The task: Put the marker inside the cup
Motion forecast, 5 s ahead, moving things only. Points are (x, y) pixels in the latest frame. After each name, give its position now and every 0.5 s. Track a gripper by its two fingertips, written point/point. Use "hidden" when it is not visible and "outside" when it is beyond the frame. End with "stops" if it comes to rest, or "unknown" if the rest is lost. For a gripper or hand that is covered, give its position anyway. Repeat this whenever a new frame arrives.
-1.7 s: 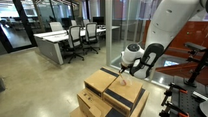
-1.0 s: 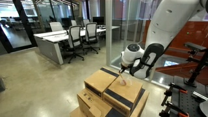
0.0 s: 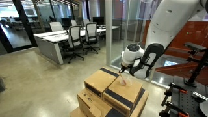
gripper: (123, 70)/(121, 73) (123, 70)/(121, 73) (123, 70)/(121, 73) (122, 69)/(119, 72) (119, 63)/(114, 69) (119, 60)/(113, 66) (118, 61)/(112, 66) (118, 60)/(111, 64) (117, 61)/(111, 65) (116, 61)/(110, 66) (114, 61)/(109, 65)

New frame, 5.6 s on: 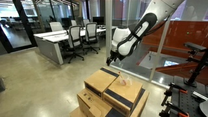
gripper: (114, 61)/(108, 65) (113, 63)/(108, 68) (114, 67)/(109, 71) (117, 65)/(112, 69) (119, 64)/(116, 68) (120, 64)/(116, 68) (121, 66)/(118, 69) (122, 67)/(121, 70) stops

